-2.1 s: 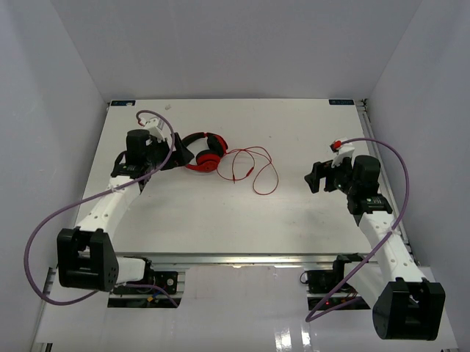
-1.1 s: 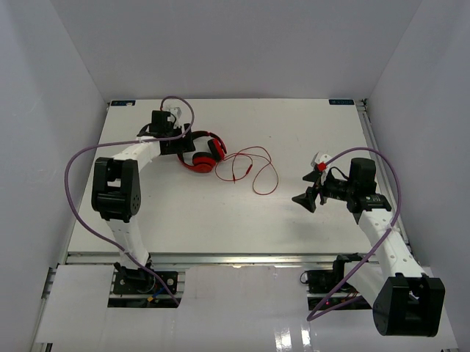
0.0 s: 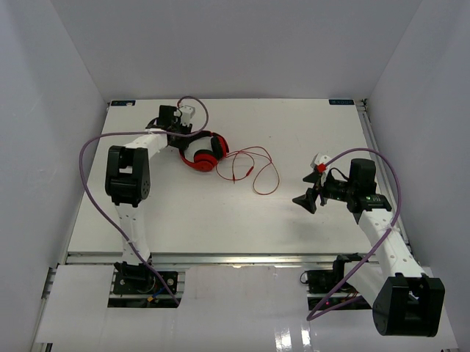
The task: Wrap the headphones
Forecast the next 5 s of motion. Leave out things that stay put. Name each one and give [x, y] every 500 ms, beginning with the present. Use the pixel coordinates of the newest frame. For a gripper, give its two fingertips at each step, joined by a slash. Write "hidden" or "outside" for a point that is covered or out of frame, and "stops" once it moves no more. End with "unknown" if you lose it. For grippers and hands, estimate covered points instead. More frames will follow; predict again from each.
red and black headphones: [204, 151] [205, 155] [202, 161] [200, 160] [203, 170] [205, 170] [213, 178] [223, 188] [227, 196] [233, 212] [235, 211]
thin red headphone cable: [250, 169] [250, 169] [250, 169] [247, 171] [248, 180] [249, 177] [254, 166] [261, 152] [261, 153] [262, 155] [268, 153]
robot's left gripper: [183, 144]/[188, 146] [186, 145]/[188, 146] [178, 163]/[180, 163] [177, 155]/[179, 155] [174, 159]/[176, 159] [175, 159]/[177, 159] [195, 169]/[197, 169] [204, 175]/[205, 175] [205, 183]/[207, 184] [220, 189]/[221, 191] [219, 185]/[220, 186]
robot's right gripper: [292, 199]/[302, 179] [292, 200]/[302, 181] [290, 205]/[294, 181] [266, 173]/[269, 146] [260, 197]/[256, 170] [255, 177]/[255, 177] [255, 133]/[255, 133] [263, 109]/[263, 108] [263, 107]/[263, 106] [270, 96]/[270, 95] [299, 99]/[299, 98]

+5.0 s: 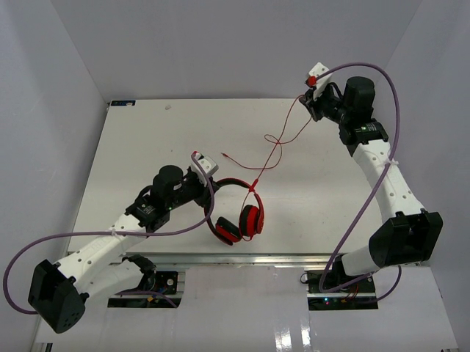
red and black headphones: [235, 211] [244, 177] [254, 132] [254, 97] [248, 93] [247, 122] [249, 154] [246, 172] [236, 178] [213, 151] [213, 155]
thin red headphone cable: [268, 153] [266, 149] [263, 143] [258, 135] [253, 135] [255, 148] [265, 170] [271, 183] [269, 184] [258, 188] [266, 189]
robot's left gripper: [219, 185]/[220, 186] [222, 148]/[224, 149] [231, 115]/[233, 115] [223, 85]/[226, 85] [210, 93]/[212, 92] [208, 116]/[211, 116] [219, 147]/[221, 147] [221, 157]/[224, 158] [211, 161]/[213, 162] [176, 143]/[178, 143] [186, 144]/[188, 144]
robot's right gripper: [299, 99]/[299, 98] [291, 120]/[291, 119] [276, 134]/[276, 134] [256, 149]/[256, 149] [247, 160]/[247, 160] [250, 150]/[250, 149] [258, 142]/[258, 141] [264, 138]/[265, 137] [269, 131]/[270, 130] [256, 172]/[256, 171] [277, 144]/[277, 143]

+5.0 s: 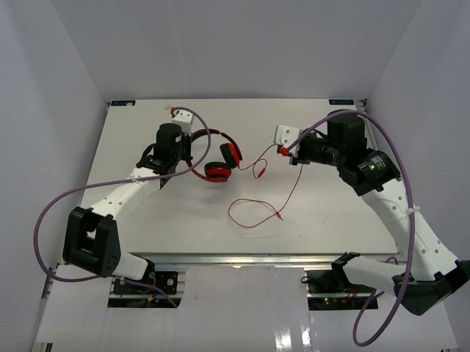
red and black headphones: [214, 155] [219, 182] [230, 199] [234, 200] [235, 182] [239, 145] [235, 109] [233, 89] [242, 116] [251, 146] [251, 162]
thin red headphone cable: [267, 189] [271, 167] [273, 164] [274, 168] [273, 164] [271, 157] [269, 151] [262, 146] [265, 159] [272, 173] [269, 175]
robot's left gripper: [186, 144]/[188, 144] [196, 160]/[198, 161] [220, 177]/[221, 179] [222, 168]/[223, 170] [215, 151]/[217, 152] [211, 119]/[213, 120] [208, 103]/[210, 102] [203, 94]/[205, 93] [206, 111]/[208, 111] [220, 137]/[222, 138] [223, 146]/[225, 146]
robot's right gripper: [277, 144]/[278, 143] [291, 99]/[291, 98] [296, 77]/[296, 76] [307, 91]/[307, 90] [310, 108]/[310, 107] [286, 143]/[287, 143] [267, 146]/[267, 146] [243, 160]/[243, 159] [248, 149]/[249, 148] [265, 141]/[266, 139] [281, 133]/[282, 130]

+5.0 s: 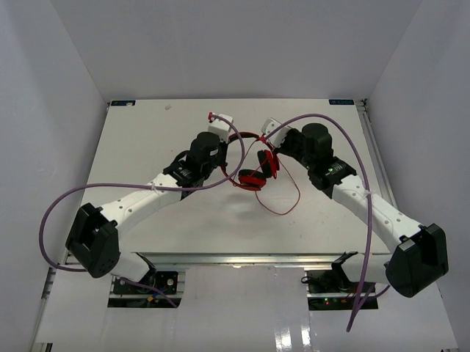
red and black headphones: [250, 161] [256, 170] [252, 169] [252, 154] [254, 123] [242, 87] [240, 104] [248, 147] [252, 169] [256, 179] [261, 167]
thin red headphone cable: [269, 175] [270, 180] [270, 180] [269, 171] [264, 144] [251, 111] [246, 120] [252, 146] [257, 169] [267, 178] [269, 164]
robot's left gripper: [223, 145]/[225, 146] [229, 152]/[232, 153] [226, 159]/[227, 159] [229, 151]/[230, 151] [230, 127]/[231, 126] [221, 101]/[222, 99] [209, 102]/[211, 100] [218, 136]/[220, 136] [229, 152]/[231, 153] [239, 159]/[241, 160] [239, 151]/[241, 152]
robot's right gripper: [279, 133]/[281, 130] [280, 138]/[284, 132] [288, 157]/[303, 141] [279, 177]/[290, 158] [262, 175]/[270, 160] [252, 170]/[252, 169] [244, 172]/[244, 171] [267, 149]/[267, 149] [279, 148]/[279, 147] [284, 150]/[285, 146] [272, 165]/[274, 158]

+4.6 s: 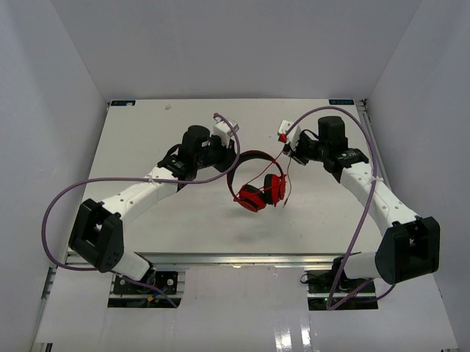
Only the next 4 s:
red and black headphones: [256, 180] [262, 165] [260, 140] [252, 117] [252, 121] [253, 124] [254, 132] [255, 152] [251, 164]
thin red headphone cable: [268, 179] [269, 162] [265, 136] [256, 115] [254, 119] [255, 122] [257, 131] [263, 155] [259, 167]
robot's left gripper: [240, 159]/[241, 160] [241, 149]/[242, 150] [238, 124]/[239, 124] [227, 117]/[228, 116] [226, 123]/[228, 122] [227, 124]/[229, 123] [224, 124]/[226, 124] [228, 157]/[229, 156] [225, 173]/[227, 172]
robot's right gripper: [283, 152]/[285, 148] [270, 167]/[272, 161] [260, 165]/[260, 163] [261, 166]/[261, 166] [267, 168]/[278, 152] [257, 125]/[260, 123] [258, 146]/[258, 146] [262, 184]/[262, 184] [259, 197]/[260, 197]

